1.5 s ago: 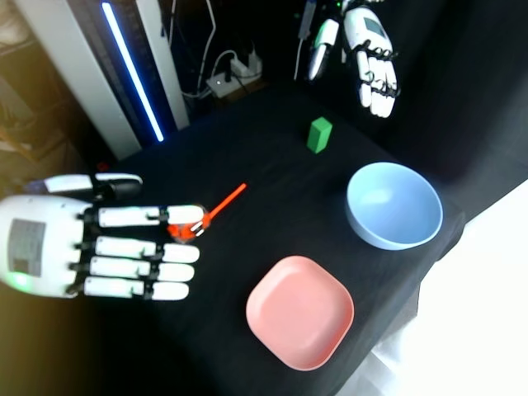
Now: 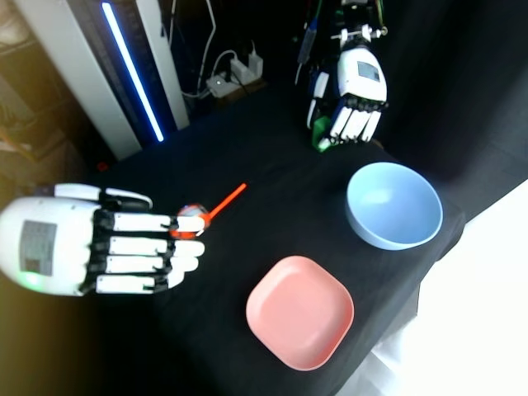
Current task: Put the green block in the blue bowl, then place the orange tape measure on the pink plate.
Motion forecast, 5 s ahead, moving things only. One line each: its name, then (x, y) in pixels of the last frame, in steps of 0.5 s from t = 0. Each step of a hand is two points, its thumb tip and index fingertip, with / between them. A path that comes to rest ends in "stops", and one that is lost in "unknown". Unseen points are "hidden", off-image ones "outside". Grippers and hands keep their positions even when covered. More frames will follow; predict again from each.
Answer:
green block: (322, 134) (361, 132) (385, 146) (385, 183) (385, 212) stops
orange tape measure: (190, 223) (190, 223) (190, 223) (190, 223) (190, 223) (190, 223) (188, 221) (185, 217) (182, 213) stops
left robot hand: (151, 205)/(203, 224) (153, 205)/(206, 223) (155, 205)/(207, 223) (155, 202)/(208, 222) (157, 200)/(210, 220) (162, 200)/(214, 213) (165, 201)/(211, 210) (166, 203)/(204, 210) (168, 204)/(197, 210) (167, 204)/(200, 211) (165, 203)/(209, 213)
right robot hand: (310, 126)/(323, 147) (347, 125)/(368, 140) (364, 132)/(396, 148) (351, 150)/(394, 179) (336, 157)/(386, 195) (308, 122)/(348, 149) (297, 108)/(333, 131) stops

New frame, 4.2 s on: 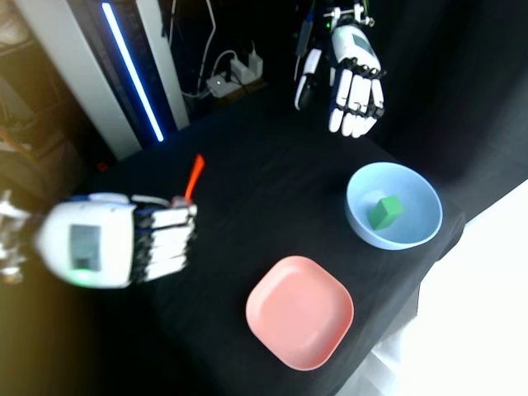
orange tape measure: (181, 212) (179, 212) (178, 213) (177, 212) (172, 211) (178, 208) (181, 211) (183, 215) (184, 220) (231, 231) (269, 246)
left robot hand: (168, 205)/(195, 210) (166, 204)/(204, 212) (164, 203)/(213, 214) (162, 202)/(219, 213) (158, 209)/(217, 216) (161, 209)/(209, 216) (163, 209)/(205, 217) (165, 211)/(202, 218) (166, 213)/(199, 220) (212, 231)/(248, 241) (239, 231)/(287, 251)

